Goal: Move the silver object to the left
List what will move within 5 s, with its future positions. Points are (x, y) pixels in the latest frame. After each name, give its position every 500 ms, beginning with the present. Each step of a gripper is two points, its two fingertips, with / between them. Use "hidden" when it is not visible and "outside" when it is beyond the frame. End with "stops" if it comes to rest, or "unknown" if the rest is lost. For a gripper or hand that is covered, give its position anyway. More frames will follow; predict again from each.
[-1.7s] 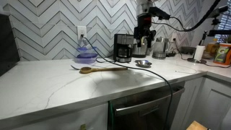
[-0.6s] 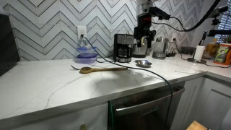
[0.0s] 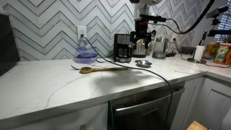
gripper: (146, 49)/(136, 50) (146, 52)/(135, 56) (146, 56)/(137, 60) (145, 58)/(136, 63) (144, 61)/(136, 65) (144, 61)/(135, 65) (144, 60)/(136, 65) (143, 63)/(138, 66) (141, 63)/(138, 66) (140, 64)/(138, 66) (139, 65)/(138, 65)

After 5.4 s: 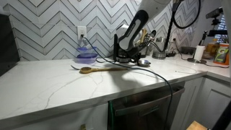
small silver metal bowl: (143, 63) (142, 61) (138, 57) (131, 54) (128, 55) (122, 53) (102, 48) (88, 48) (79, 55) (70, 63) (62, 71)
gripper: (139, 64)/(138, 64) (138, 63)/(137, 64) (135, 60)/(135, 60) (131, 58)/(131, 58) (130, 58)/(130, 58) (122, 57)/(122, 57) (104, 52)/(104, 53) (89, 53)/(89, 53) (80, 57)/(80, 58) (70, 70)/(71, 70) (70, 75)/(70, 75)

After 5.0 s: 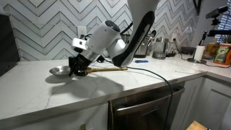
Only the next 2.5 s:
small silver metal bowl: (62, 71) (61, 74) (60, 76) stops
gripper: (70, 75)/(70, 75) (70, 75)/(70, 76) (69, 80)/(69, 80) (65, 74)/(71, 81) (70, 69)/(79, 83) (83, 53)/(86, 66)

